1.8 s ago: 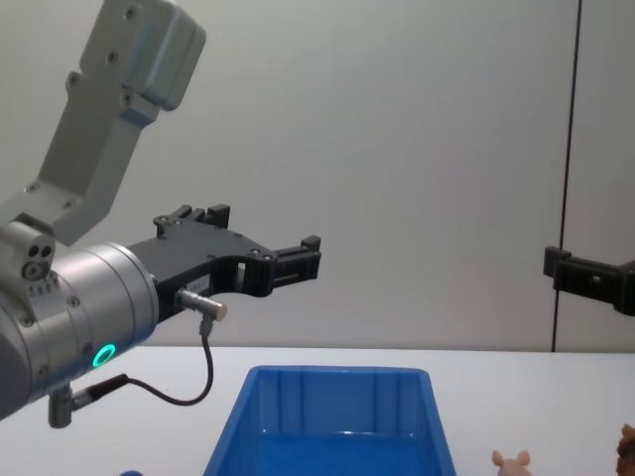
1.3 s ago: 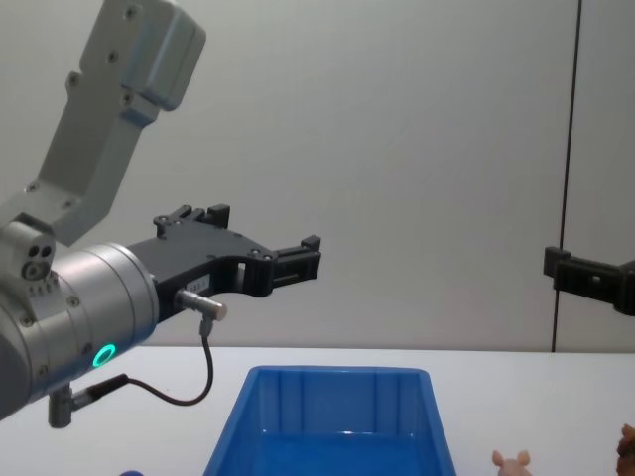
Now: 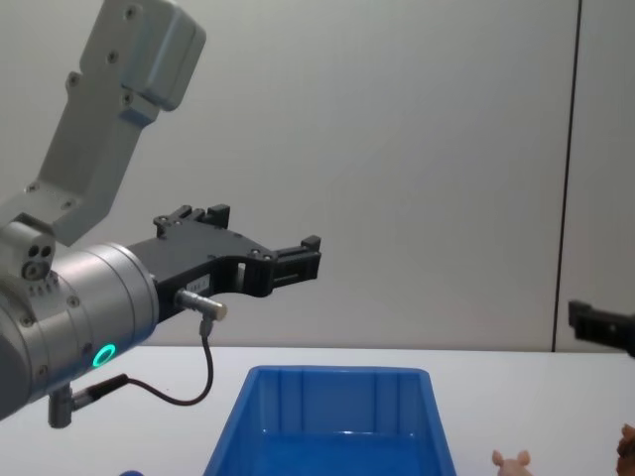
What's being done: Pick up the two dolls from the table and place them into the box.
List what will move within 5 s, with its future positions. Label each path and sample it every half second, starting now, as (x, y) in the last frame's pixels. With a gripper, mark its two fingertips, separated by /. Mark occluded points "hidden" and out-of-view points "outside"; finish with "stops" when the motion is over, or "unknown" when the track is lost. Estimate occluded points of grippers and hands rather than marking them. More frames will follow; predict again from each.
brown lion figurine: (628, 455) (628, 455) (628, 455) (628, 455) (628, 455) (629, 451) (614, 407) (551, 343) (451, 329) (359, 372) (300, 460)
right gripper: (575, 315)/(633, 296) (599, 376)/(633, 356) (615, 427)/(633, 407) outside outside outside (598, 419)/(630, 409) (539, 367)/(578, 356) (439, 350)/(479, 336) (364, 356)/(417, 337) (355, 374)/(436, 348)

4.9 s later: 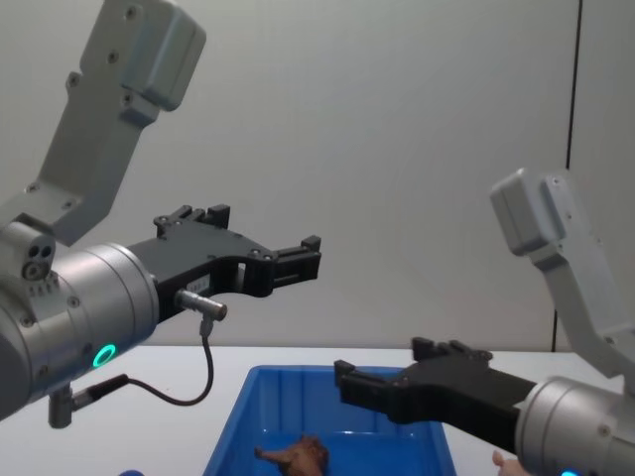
pink pig figurine: (513, 468) (513, 468) (513, 468) (513, 468) (513, 468) (510, 466) (497, 431) (469, 377) (418, 429) (387, 434) (355, 439)
right gripper: (341, 375)/(421, 349) (410, 369)/(497, 345) (442, 410)/(532, 389) (475, 451)/(567, 433) (494, 474)/(587, 459) outside (487, 447)/(530, 441) (457, 382)/(502, 365) (418, 360)/(472, 341) (457, 364)/(528, 346) (496, 367)/(585, 350)

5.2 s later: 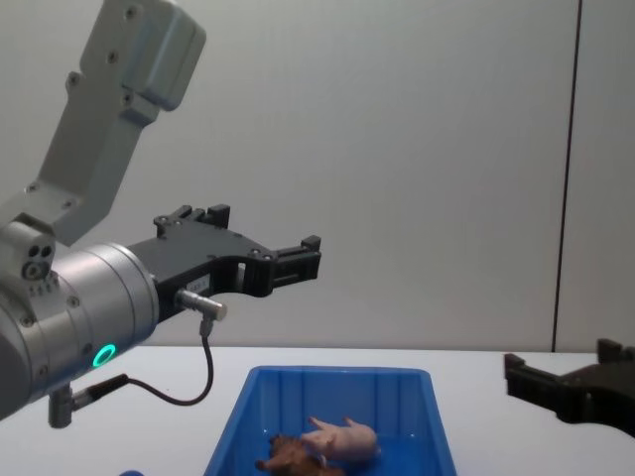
round blue toy: (131, 474) (131, 474) (131, 474) (131, 474) hidden hidden hidden hidden (129, 474) (127, 473) (127, 443)
left gripper: (221, 216)/(313, 252) (199, 227)/(292, 260) (157, 263)/(251, 291) (116, 326)/(209, 351) (94, 380)/(185, 404) (79, 422)/(166, 444) (69, 457)/(152, 474) (82, 464)/(155, 474) (100, 470)/(153, 474) (118, 472)/(148, 474) (123, 431)/(148, 437)
right gripper: (512, 369)/(607, 352) (537, 370)/(627, 355) (552, 371)/(633, 357) stops

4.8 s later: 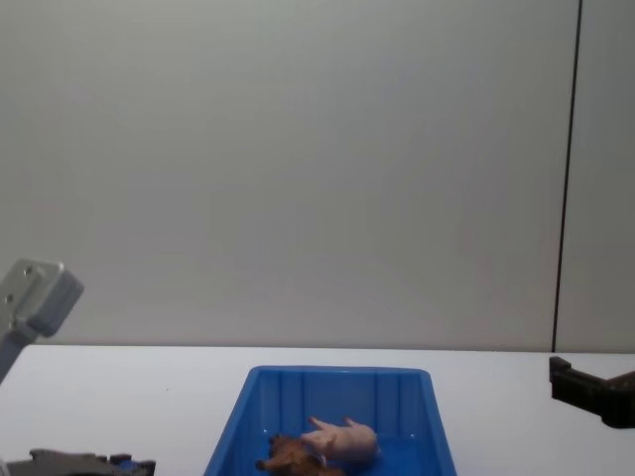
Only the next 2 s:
round blue toy: (127, 471) (127, 401) (183, 308) (257, 285) (279, 469)
left gripper: (122, 468)/(148, 474) (125, 375)/(148, 380) (180, 282)/(201, 288) (249, 252)/(276, 258) (258, 249)/(312, 265)

